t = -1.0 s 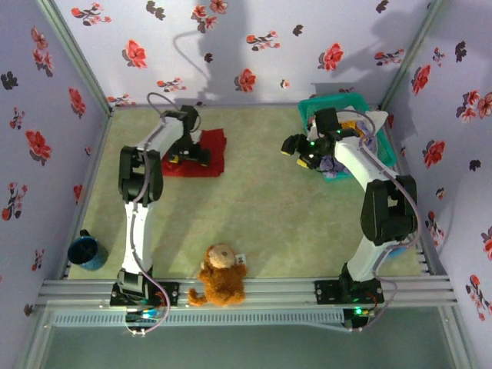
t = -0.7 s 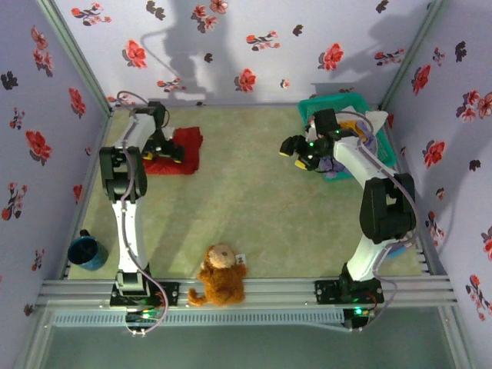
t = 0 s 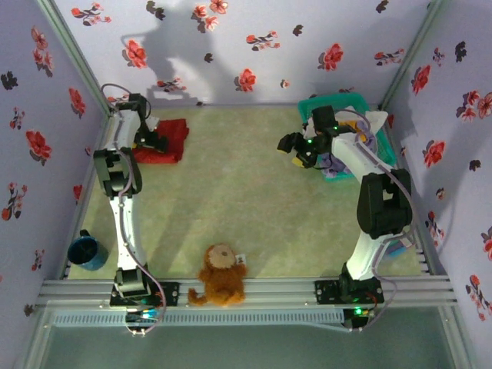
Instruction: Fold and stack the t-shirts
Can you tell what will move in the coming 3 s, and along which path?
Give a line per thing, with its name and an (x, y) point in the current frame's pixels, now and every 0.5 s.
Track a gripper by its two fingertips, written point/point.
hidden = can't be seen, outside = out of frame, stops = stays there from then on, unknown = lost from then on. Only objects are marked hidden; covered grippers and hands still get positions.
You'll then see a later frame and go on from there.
folded red t-shirt: (151, 141) (146, 138) (142, 136) stops
robot's left gripper: (137, 148)/(160, 152) (128, 143)/(151, 146) (122, 121)/(146, 120) (141, 129)/(165, 126) (142, 161)/(169, 163) (138, 181)/(165, 180) (132, 170)/(159, 168)
robot's right gripper: (279, 151)/(292, 161) (278, 145)/(290, 156) (281, 142)/(296, 153) (294, 140)/(318, 147) (322, 170)/(350, 172) (339, 163)/(365, 170) (338, 156)/(364, 163)

